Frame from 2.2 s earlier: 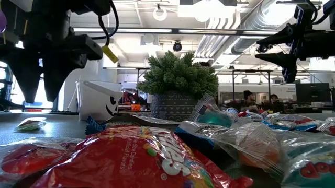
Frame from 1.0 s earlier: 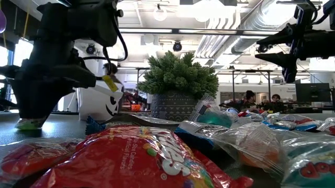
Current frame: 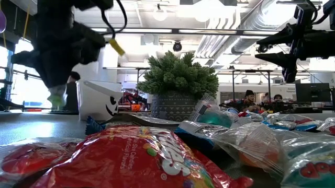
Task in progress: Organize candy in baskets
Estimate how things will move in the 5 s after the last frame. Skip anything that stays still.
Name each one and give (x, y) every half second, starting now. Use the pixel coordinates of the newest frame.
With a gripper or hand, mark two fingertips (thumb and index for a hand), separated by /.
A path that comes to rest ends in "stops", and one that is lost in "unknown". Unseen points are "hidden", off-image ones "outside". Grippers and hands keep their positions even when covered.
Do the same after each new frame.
green wrapped candy: (58, 99) (43, 41) (5, 5) hidden hidden hidden hidden hidden hidden hidden hidden
left gripper: (53, 91)/(61, 90) (54, 51)/(63, 50) outside outside outside outside outside outside outside outside outside

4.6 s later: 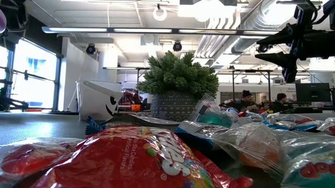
left gripper: outside outside outside outside outside (159, 64)/(165, 61) (161, 90)/(173, 84) (154, 103)/(168, 101) (153, 110)/(168, 109) (153, 112)/(167, 111) (153, 112)/(165, 111)

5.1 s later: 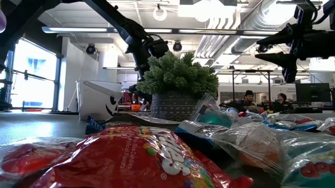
left gripper: (153, 112)/(165, 111) (153, 113)/(163, 112) (151, 114)/(158, 113) (150, 114)/(155, 113) (152, 109)/(157, 109) (154, 77)/(159, 75) (142, 35)/(148, 34) outside outside outside outside
black-gloved hand: outside outside (213, 39)/(266, 49) (196, 46)/(255, 60) outside outside outside outside outside outside outside

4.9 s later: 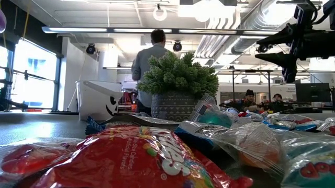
dark candy in clear wrapper: (142, 119) (142, 119) (142, 119) (142, 119) (142, 119) (144, 119) (150, 117) (148, 116) hidden hidden hidden
left gripper: outside outside outside (117, 89)/(138, 89) (115, 122)/(138, 119) (117, 124)/(140, 121) (117, 126)/(137, 123) (116, 126)/(131, 124) outside outside outside

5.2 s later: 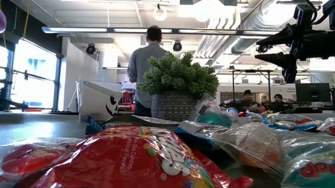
teal wrapped candy: (213, 115) (213, 115) (213, 115) (213, 115) (213, 115) (213, 115) (213, 116) (205, 120) (194, 123) (193, 123) (190, 123)
left gripper: outside outside outside outside (210, 16)/(186, 22) (208, 27)/(202, 45) (224, 81)/(215, 95) (215, 115)/(203, 116) (202, 126)/(193, 122) (202, 126)/(195, 123) (199, 126)/(192, 123)

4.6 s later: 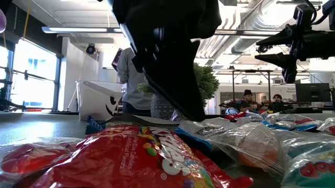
teal wrapped candy: (193, 123) (189, 123) (185, 123) (181, 123) hidden hidden hidden hidden hidden hidden hidden
left gripper: (202, 125)/(195, 123) (198, 126)/(192, 123) (194, 127)/(188, 124) (191, 128)/(184, 125) outside outside outside outside outside outside outside

